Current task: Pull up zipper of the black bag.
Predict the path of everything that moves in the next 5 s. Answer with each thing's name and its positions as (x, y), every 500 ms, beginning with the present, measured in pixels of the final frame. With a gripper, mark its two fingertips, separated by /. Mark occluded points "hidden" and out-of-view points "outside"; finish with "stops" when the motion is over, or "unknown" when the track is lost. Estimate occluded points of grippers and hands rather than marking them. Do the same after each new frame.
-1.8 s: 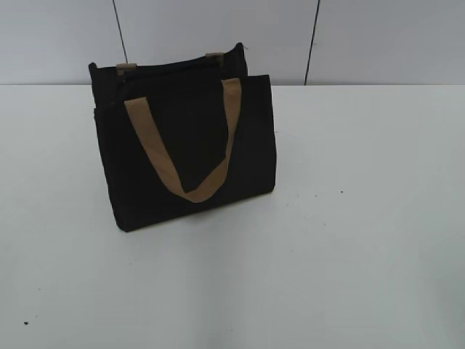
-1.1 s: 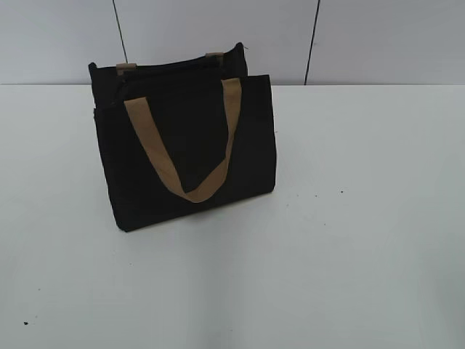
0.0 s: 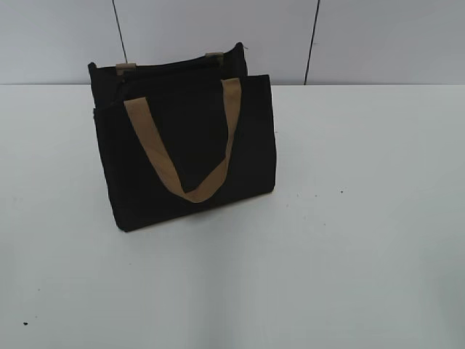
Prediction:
metal zipper pull: hidden hidden hidden hidden hidden hidden hidden hidden (110, 104) (99, 106) (87, 103)
robot's left gripper: outside outside outside (6, 136)/(32, 143) (39, 127)/(51, 138) (87, 151)/(99, 165) (111, 145)/(122, 162) (116, 158)/(123, 167) (120, 159)/(121, 160) (108, 146)/(109, 147) (84, 142)/(85, 143)

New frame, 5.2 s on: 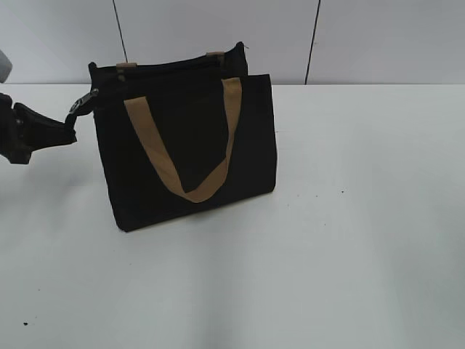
metal zipper pull: (83, 101) (77, 93) (75, 89) (75, 89) hidden (75, 90) (74, 90) (74, 90) (73, 90) (71, 90) (61, 90)
robot's left gripper: (71, 133)/(71, 134) (63, 121)/(64, 122) (66, 121)/(67, 122) (66, 121)/(67, 122) (68, 121)/(69, 122) (68, 124)/(69, 126) stops
robot's right gripper: outside (360, 41)/(374, 11) (172, 30)/outside (46, 81)/(43, 42) (38, 103)/(33, 67) (62, 95)/(59, 66) (72, 104)/(68, 76) (69, 100)/(65, 72) (67, 102)/(64, 76) (67, 101)/(66, 87) (62, 96)/(62, 94)

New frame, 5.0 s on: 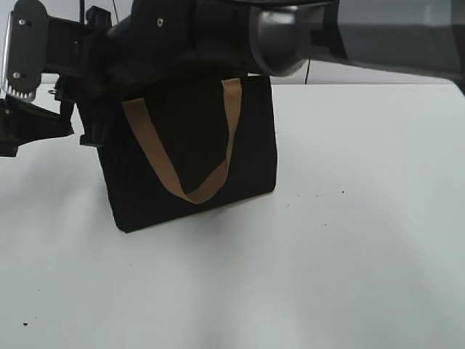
metal zipper pull: (61, 90) hidden (123, 52) (141, 51) (166, 49) (191, 48) (219, 50) (219, 54) (219, 59) stops
robot's left gripper: (68, 125)/(69, 126) (71, 118)/(72, 119) (72, 116)/(73, 117) (70, 117)/(71, 118) (22, 103)/(23, 104) (10, 98)/(10, 99) (13, 98)/(13, 98) (5, 86)/(23, 96) outside outside outside
robot's right gripper: (62, 96)/(62, 94) (81, 80)/(82, 79) (115, 41)/(115, 41) (135, 38)/(135, 38) (168, 34)/(169, 34) (208, 35)/(208, 35) (221, 35)/(223, 35) outside (342, 16)/outside outside outside

